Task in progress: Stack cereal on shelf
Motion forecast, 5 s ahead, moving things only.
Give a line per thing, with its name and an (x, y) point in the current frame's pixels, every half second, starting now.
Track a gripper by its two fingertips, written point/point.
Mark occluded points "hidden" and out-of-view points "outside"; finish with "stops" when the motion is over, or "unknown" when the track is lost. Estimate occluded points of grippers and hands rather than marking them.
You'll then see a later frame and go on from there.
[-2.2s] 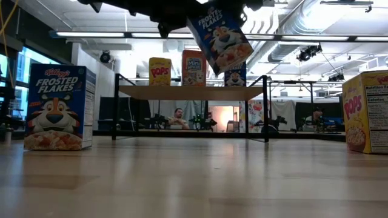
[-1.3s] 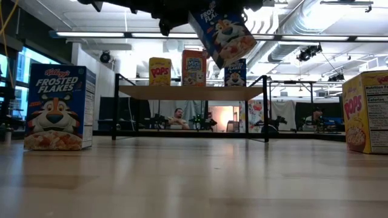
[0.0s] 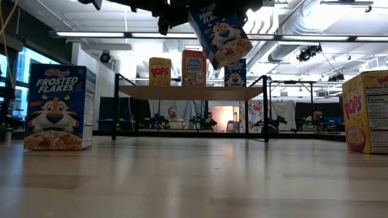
blue Frosted Flakes cereal box: (221, 33) (223, 33) (229, 29) (236, 36) (239, 54) (240, 63) (240, 65) (238, 69) stops
robot's left gripper: (205, 16)/(209, 4) (205, 7)/outside outside outside outside (186, 7)/outside (186, 9)/outside stops
robot's right gripper: (215, 14)/(212, 21) (217, 15)/(214, 23) (227, 6)/(225, 11) (236, 27)/(235, 31) (243, 42)/(242, 44) (239, 52)/(238, 53) (241, 54)/(240, 55) (239, 58)/(238, 60) (239, 60)/(238, 62) stops

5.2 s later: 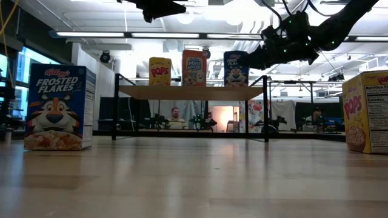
robot's right gripper: (236, 62)/(236, 64) (237, 61)/(237, 65) (244, 54)/(245, 59) (256, 46)/(258, 51) (268, 30)/(268, 42) (281, 16)/(283, 34) (293, 30)/(304, 46) (325, 46)/(347, 56) (344, 52)/(372, 59) (354, 65)/(387, 67) (350, 78)/(382, 77)

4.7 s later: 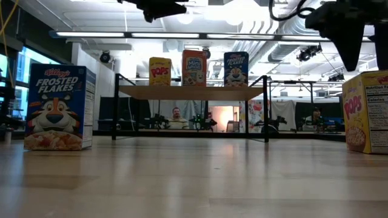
yellow Pops cereal box: (369, 113) (369, 113) (368, 113) (363, 111) (357, 111) (344, 109) (327, 108) (322, 107) (318, 106) (290, 87) (241, 48)
robot's left gripper: (186, 10)/(188, 1) (187, 7)/outside (187, 6)/outside (187, 5)/outside (187, 6)/outside (187, 5)/outside outside outside (186, 1)/outside (189, 10)/outside (196, 28)/(198, 14)
robot's right gripper: (350, 72)/(382, 72) (350, 79)/(383, 78) (348, 94)/(378, 94) (352, 94)/(367, 94) (348, 93)/(358, 94) (333, 91)/(340, 93) (323, 88)/(327, 91) (319, 88)/(322, 91) (319, 88)/(322, 91) (293, 67)/(294, 74) (252, 28)/(252, 39)

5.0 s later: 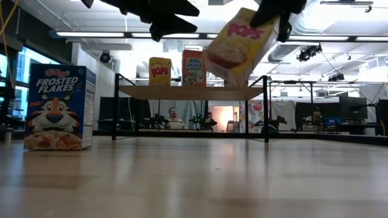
yellow Pops cereal box: (241, 48) (242, 43) (236, 36) (229, 29) (225, 24) (223, 23) (223, 23) (220, 23) (202, 24) (170, 39) (156, 47)
robot's left gripper: (196, 28)/(198, 14) (208, 31)/(210, 14) (212, 41)/(213, 23) (216, 31)/(218, 11) (216, 31)/(218, 12) (216, 29)/(217, 15) (216, 29)/(217, 15) (216, 29)/(217, 15) (199, 24)/(201, 14) (165, 43)/(169, 37) (151, 49)/(156, 44)
robot's right gripper: (252, 28)/(252, 39) (254, 24)/(251, 35) (251, 21)/(247, 31) (244, 14)/(240, 25) (238, 6)/(235, 18) (238, 7)/(235, 18) (237, 6)/(234, 18) (236, 5)/(232, 23) outside outside outside

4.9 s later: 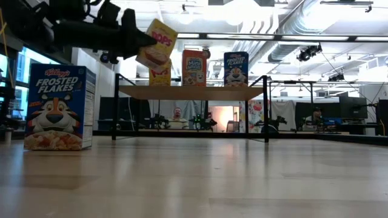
yellow Pops cereal box: (157, 45) (153, 52) (159, 54) (158, 61) (155, 65) (155, 65) (155, 65) (158, 66) (150, 66) (145, 65) (145, 64)
robot's left gripper: (153, 47)/(157, 41) (148, 53)/(154, 49) (155, 56)/(160, 51) (153, 62)/(159, 59) (151, 67)/(157, 65) (151, 68)/(157, 65) (151, 68)/(157, 65) (151, 69)/(159, 65) (150, 67)/(159, 61) (147, 52)/(156, 45) (140, 33)/(148, 25)

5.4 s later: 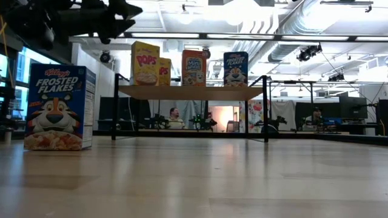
yellow Pops cereal box: (145, 64) (145, 64) (145, 64) (146, 64) (148, 65) (150, 65) (152, 66) stops
robot's left gripper: (136, 22)/(142, 11) (142, 16)/(144, 3) (138, 41)/(142, 33) (129, 59)/(136, 56) (136, 65)/(145, 64) (139, 63)/(148, 61) (140, 60)/(150, 57) (143, 61)/(152, 60) (142, 37)/(151, 34) (150, 31)/(154, 25) (154, 66)/(160, 65)

